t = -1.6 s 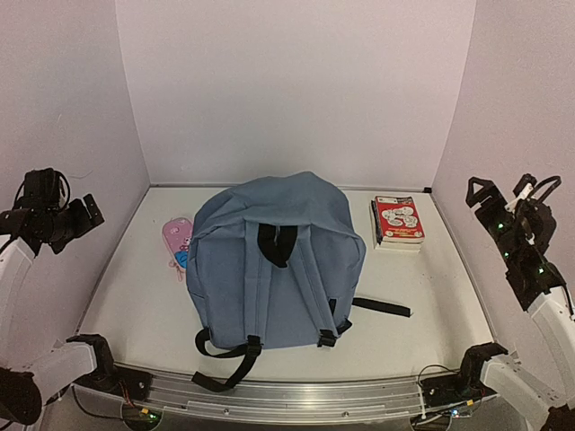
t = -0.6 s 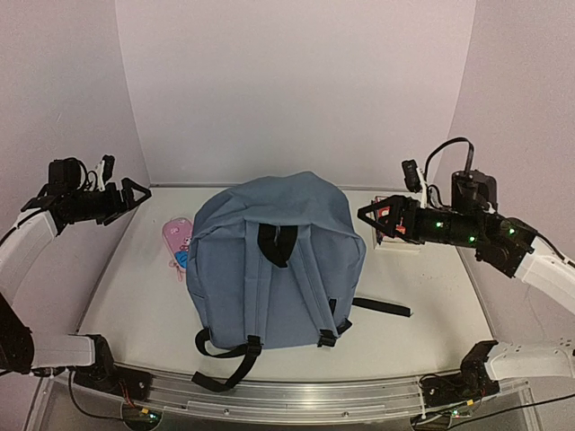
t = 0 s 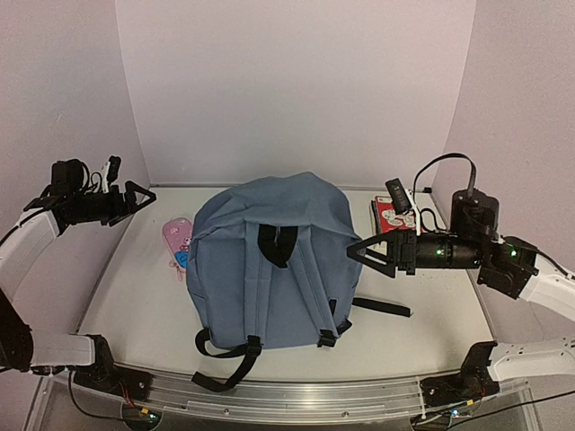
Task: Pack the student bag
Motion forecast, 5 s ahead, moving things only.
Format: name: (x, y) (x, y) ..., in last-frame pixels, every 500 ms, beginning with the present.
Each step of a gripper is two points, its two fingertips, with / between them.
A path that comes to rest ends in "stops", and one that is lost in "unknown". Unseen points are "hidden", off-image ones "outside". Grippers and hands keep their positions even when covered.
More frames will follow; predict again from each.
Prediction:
blue backpack: (274, 264) (275, 256) (277, 249) (287, 256) (320, 264) (329, 269) (335, 264) (314, 252) (268, 246) (248, 262) (271, 276)
left gripper: (156, 198)/(155, 195) (179, 215)/(179, 209) (202, 233)/(203, 224) (237, 257)/(237, 251) (301, 275)/(301, 271) (326, 286)/(327, 281) (311, 273)/(312, 268) (254, 230)/(254, 226) (202, 201)/(202, 197) (178, 183)/(177, 179) (197, 214)/(197, 210)
right gripper: (348, 254)/(348, 249) (345, 227)/(345, 221) (341, 199)/(341, 193) (343, 181)/(344, 176) (371, 182)/(374, 175) (367, 188)/(370, 181) (372, 194)/(374, 188) (343, 182)/(344, 177) (285, 168)/(285, 163) (280, 179)/(280, 174) (330, 209)/(331, 204)

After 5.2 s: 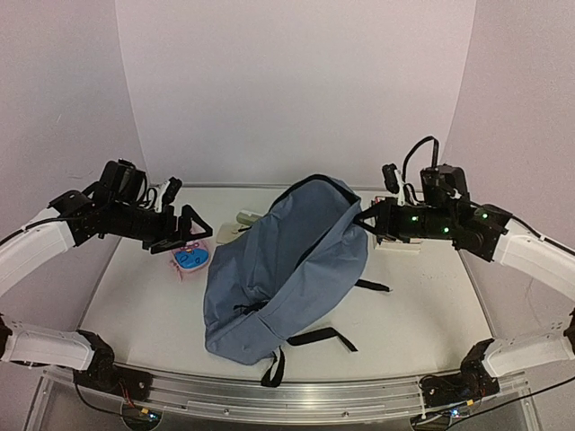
blue backpack: (281, 274) (274, 293) (274, 295) (274, 295) (274, 295) (271, 294) (267, 294) (265, 293) (260, 286) stops
pink pencil case: (186, 244) (186, 244) (186, 244) (186, 244) (186, 244) (186, 244) (186, 243) (185, 242) (179, 241) (175, 241) (173, 241)
beige wallet: (234, 234) (234, 234) (234, 234) (234, 234) (234, 234) (234, 234) (233, 233) (230, 232) (218, 229) (211, 227) hidden
left gripper: (210, 235)/(212, 231) (215, 239)/(217, 235) (192, 279)/(209, 268) (188, 294)/(209, 280) (191, 294)/(209, 282) (194, 291)/(205, 283) (197, 286)/(199, 283) (195, 286)/(196, 283) (191, 286)/(193, 282) (199, 255)/(202, 251) (247, 254)/(252, 249)
right gripper: (353, 222)/(355, 216) (378, 240)/(378, 231) (320, 281)/(320, 274) (277, 317)/(278, 309) (267, 328)/(267, 321) (276, 326)/(275, 318) (288, 322)/(286, 313) (299, 319)/(298, 313) (327, 297)/(326, 291) (344, 279)/(343, 273) (344, 277)/(343, 271)

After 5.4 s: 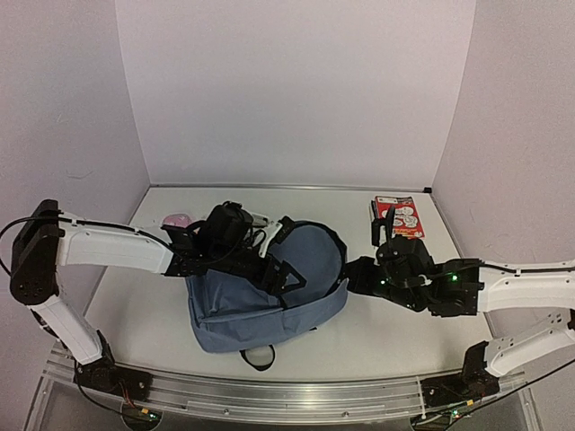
blue backpack: (263, 286) (264, 286) (265, 287) (266, 288) (264, 294) (260, 297) (257, 300) (253, 303) stops
left gripper: (300, 287)/(306, 282) (331, 295)/(340, 287) (336, 294)/(341, 288) (337, 292)/(341, 288) (329, 308)/(332, 304) (324, 309)/(329, 302) (318, 310)/(327, 299) (315, 310)/(326, 297) (327, 302)/(335, 293) (327, 301)/(333, 294) (323, 312)/(327, 306)
right gripper: (345, 275)/(344, 268) (349, 275)/(348, 268) (351, 275)/(349, 268) (355, 274)/(354, 268) (355, 277)/(355, 271) (348, 272)/(348, 265) (341, 266)/(340, 259) (335, 260)/(335, 254) (338, 258)/(337, 252) (341, 258)/(340, 252) (334, 261)/(333, 255)

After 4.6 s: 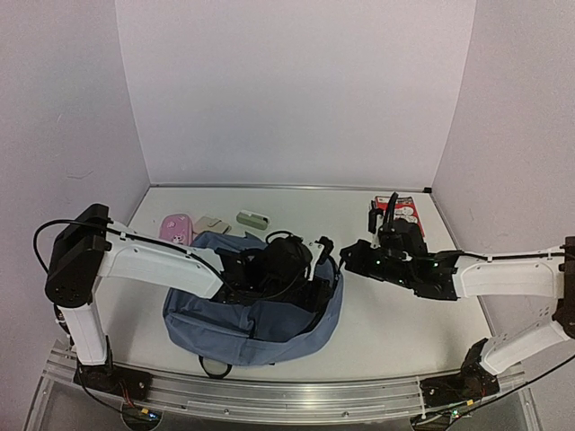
blue backpack: (253, 303) (250, 307) (247, 311) (244, 314) (240, 316) (233, 320) (226, 323) (222, 328) stops
left gripper: (327, 301)/(332, 295) (322, 314)/(326, 309) (317, 328)/(320, 323) (312, 340)/(315, 335) (308, 339)/(311, 335) (301, 333)/(304, 330) (296, 329)/(298, 324) (304, 332)/(307, 328) (298, 320)/(302, 315) (287, 304)/(293, 298) (277, 289)/(285, 281)
right gripper: (341, 259)/(341, 252) (332, 261)/(331, 255) (323, 264)/(321, 258) (312, 267)/(310, 260) (295, 267)/(294, 261) (287, 264)/(285, 258) (278, 256)/(276, 251) (268, 253)/(267, 247) (279, 251)/(274, 243) (291, 250)/(282, 238) (304, 249)/(290, 234)

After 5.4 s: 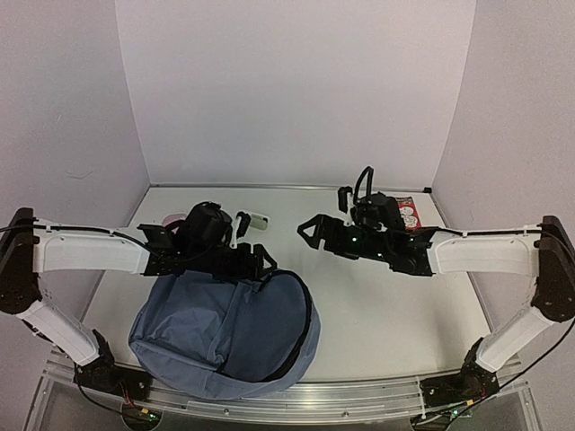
left gripper: (269, 275)/(278, 266) (266, 287)/(276, 278) (266, 291)/(275, 283) (266, 290)/(274, 283) (267, 286)/(274, 280) (267, 285)/(273, 279) (267, 285)/(271, 279) (265, 283)/(269, 279) (263, 282)/(267, 278) (270, 281)/(274, 277) (276, 280)/(281, 275)
right gripper: (314, 248)/(297, 230) (310, 275)/(297, 259) (307, 296)/(299, 283) (306, 300)/(300, 290) (304, 297)/(301, 290) (304, 295)/(301, 290) (304, 295)/(301, 290) (306, 295)/(303, 290) (308, 295)/(305, 289) stops

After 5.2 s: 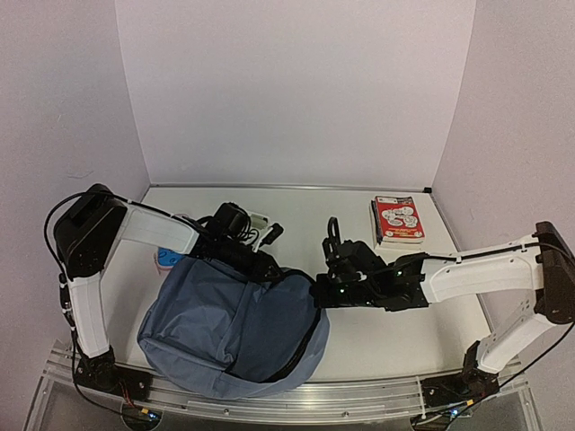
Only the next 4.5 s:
blue backpack: (233, 329) (234, 329) (237, 326) (240, 325) (246, 324) stops
left gripper: (279, 280)/(284, 275) (275, 283)/(282, 277) (269, 276)/(274, 271) (256, 273)/(260, 269) (264, 272)/(271, 266) (297, 283)/(308, 274) (322, 307)/(334, 299) (325, 320)/(335, 314) (322, 324)/(329, 318) (290, 311)/(295, 304)
right gripper: (313, 295)/(310, 290) (315, 295)/(312, 289) (319, 291)/(316, 286) (325, 286)/(322, 280) (337, 270)/(330, 258) (354, 280)/(343, 264) (365, 286)/(353, 270) (367, 286)/(356, 269) (369, 287)/(357, 270) (349, 303)/(343, 286)

